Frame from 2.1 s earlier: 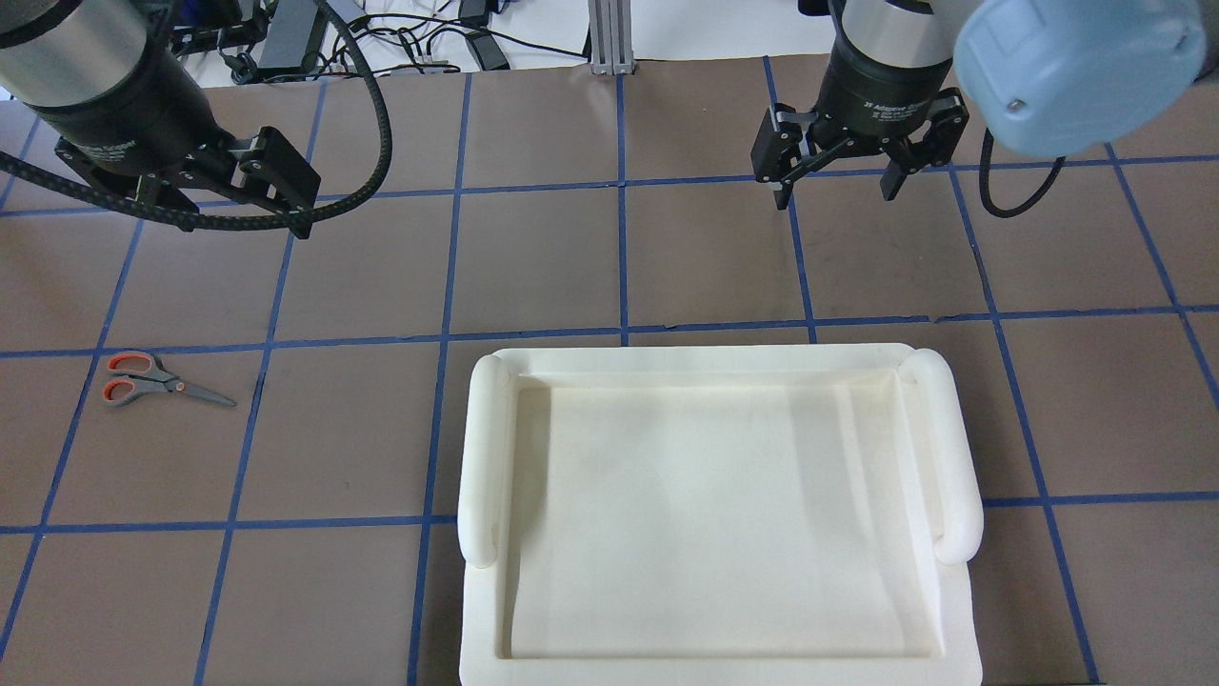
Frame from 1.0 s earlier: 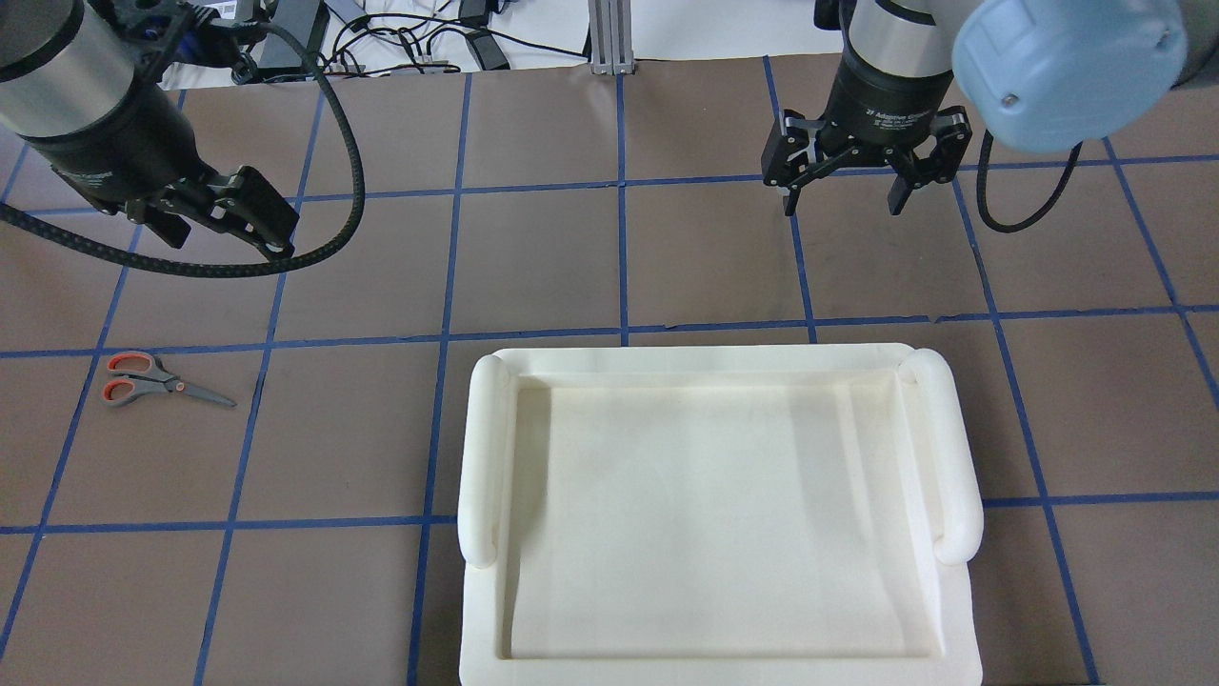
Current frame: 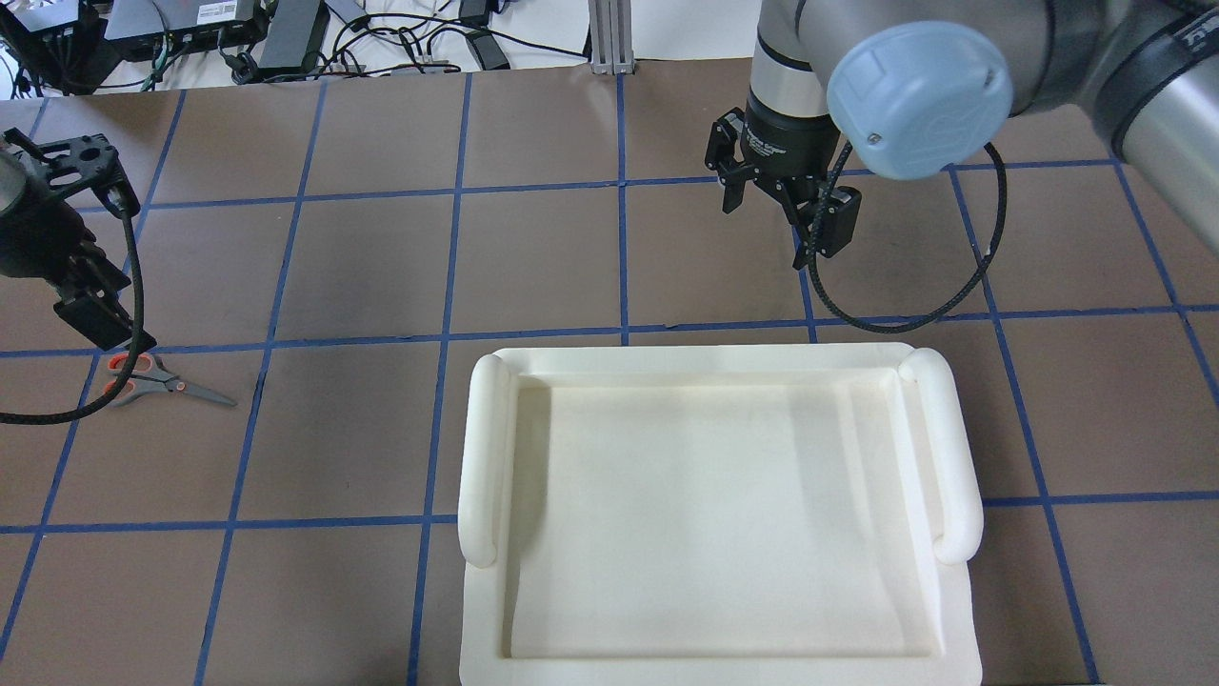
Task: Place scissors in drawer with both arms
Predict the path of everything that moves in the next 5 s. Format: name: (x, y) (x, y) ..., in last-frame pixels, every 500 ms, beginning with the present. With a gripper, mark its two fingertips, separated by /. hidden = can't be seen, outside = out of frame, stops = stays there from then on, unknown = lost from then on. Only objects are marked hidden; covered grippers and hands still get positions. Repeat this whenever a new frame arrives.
robot's left gripper: (125, 291)/(149, 347) (143, 290)/(123, 353) (151, 302)/(120, 361) (149, 348)/(117, 407) (162, 354)/(134, 413) (170, 354)/(143, 413) (175, 356)/(149, 414) (179, 360)/(157, 408) (179, 370)/(167, 397) (171, 366)/(161, 389) (171, 364)/(161, 388)
robot's right gripper: (738, 210)/(804, 261) (691, 234)/(732, 292) (673, 256)/(699, 314) (661, 286)/(682, 342) (665, 307)/(685, 360) (668, 315)/(686, 367) (671, 324)/(687, 374) (672, 330)/(688, 380) (673, 334)/(688, 383) stops

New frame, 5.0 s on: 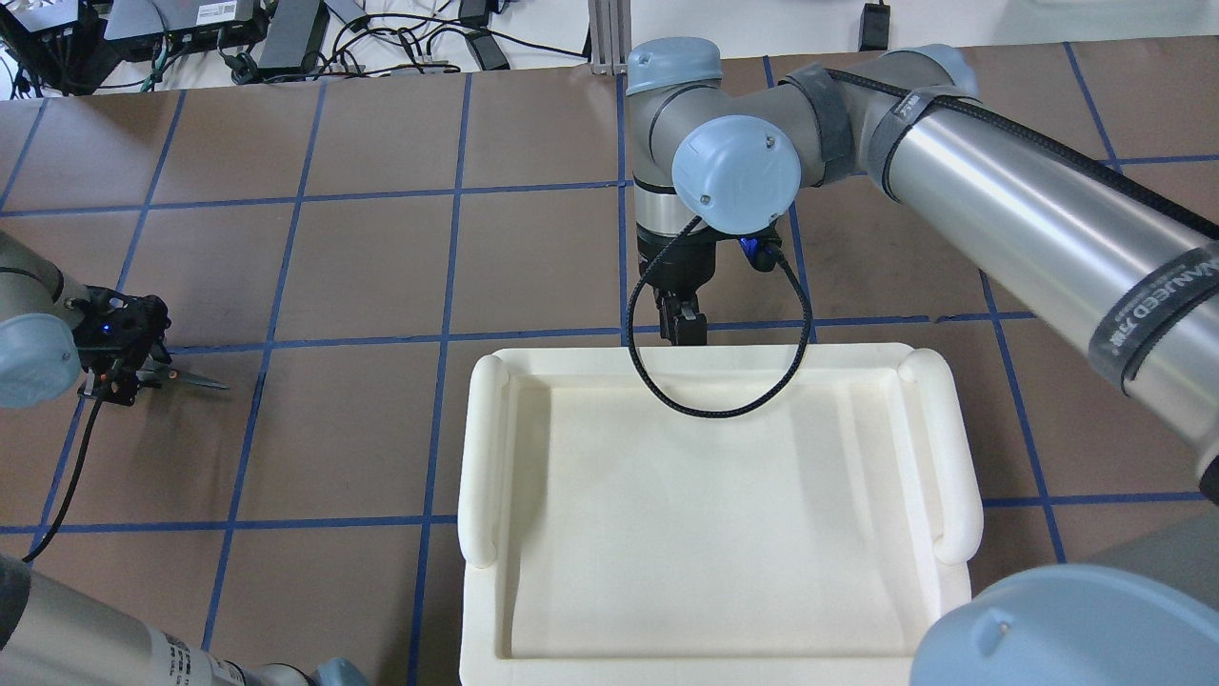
orange-handled scissors: (158, 373) (162, 377) (163, 377) (163, 376) (164, 375) (160, 363) (158, 319) (192, 242) (249, 200) (317, 209) (385, 218)
wooden drawer with white handle: hidden hidden hidden hidden (678, 427) (678, 407) (684, 386) (684, 370) (684, 360) (684, 351) (684, 342)
robot's left gripper: (171, 364)/(161, 388) (184, 345)/(161, 392) (176, 340)/(153, 392) (177, 350)/(161, 388) (176, 360)/(166, 384) (173, 358)/(165, 378) (169, 312)/(162, 333) (200, 218)/(195, 240) (282, 177)/(280, 201) (373, 178)/(372, 203) (423, 203)/(423, 227)
robot's right gripper: (673, 340)/(687, 388) (670, 334)/(686, 383) (668, 312)/(686, 363) (664, 297)/(684, 349) (659, 279)/(680, 331) (655, 259)/(676, 311) (663, 243)/(687, 292) (663, 226)/(688, 275) (663, 220)/(689, 268) (660, 210)/(687, 257) (660, 204)/(688, 250)

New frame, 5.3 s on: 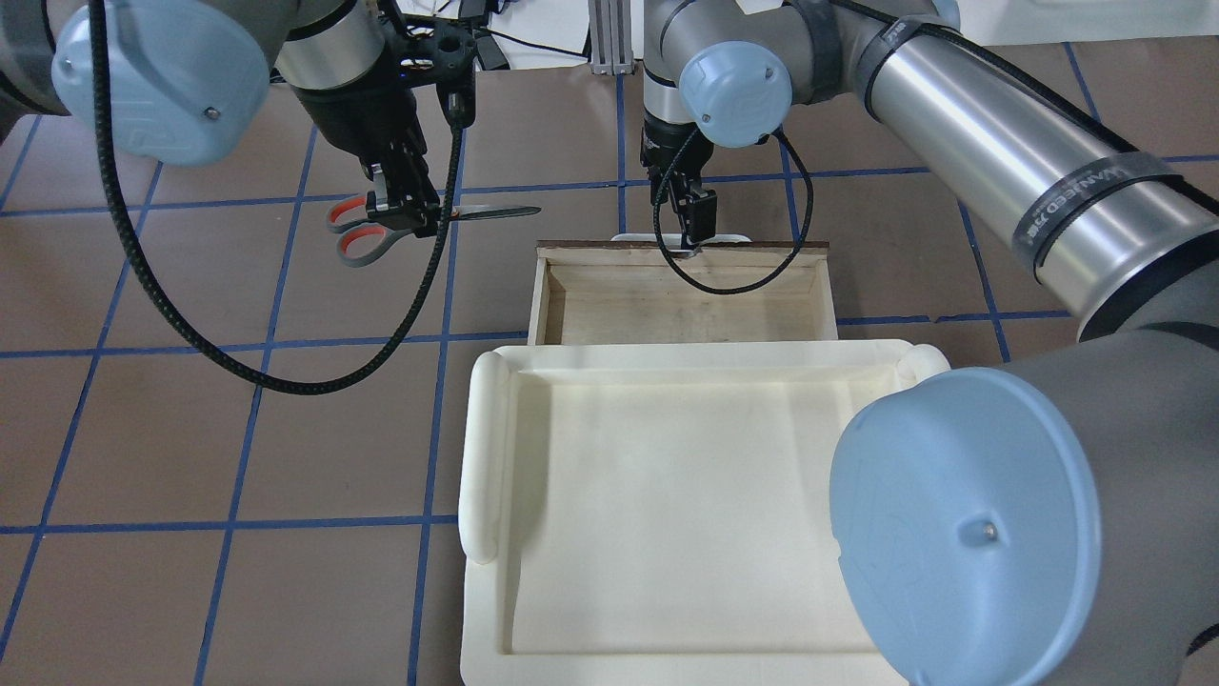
orange-handled scissors: (423, 223) (429, 223) (467, 233) (554, 255) (617, 283) (657, 326) (659, 338) (659, 339) (664, 343) (667, 353) (667, 353)
robot's left gripper: (432, 209)/(431, 233) (435, 211)/(435, 235) (480, 222)/(481, 247) (561, 246)/(562, 271) (633, 269)/(637, 292) (659, 314)/(663, 337) (662, 330)/(666, 352) (663, 331)/(667, 354) (666, 333)/(670, 356) (667, 316)/(676, 370) (662, 286)/(674, 357)
robot's right gripper: (662, 205)/(690, 250) (660, 194)/(691, 241) (681, 173)/(722, 221) (773, 106)/(854, 133) (854, 105)/(951, 101) (827, 119)/(921, 117) (823, 131)/(917, 130) (826, 137)/(920, 136) (827, 142)/(921, 141) stops

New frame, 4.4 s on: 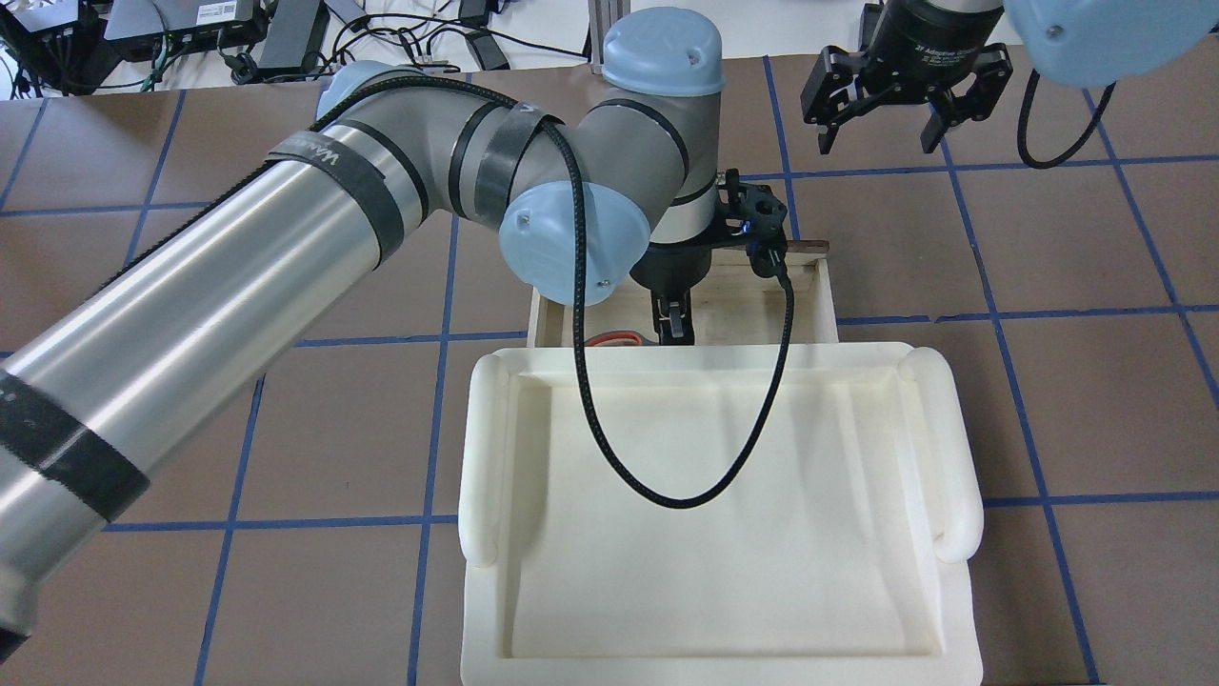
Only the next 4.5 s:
robot's left gripper: (668, 322)/(675, 367) (665, 294)/(676, 364) (572, 168)/(599, 240) (370, 75)/(433, 136) (232, 117)/(329, 144) (265, 164)/(365, 158) (261, 191)/(362, 180) (257, 195)/(358, 187) (263, 200)/(364, 192) (264, 203)/(365, 195)
robot's right gripper: (826, 146)/(921, 145) (826, 148)/(921, 147) (825, 148)/(920, 147) (824, 148)/(918, 148) (825, 150)/(921, 149) (825, 161)/(920, 160) (827, 168)/(922, 166) (849, 174)/(950, 170) stops

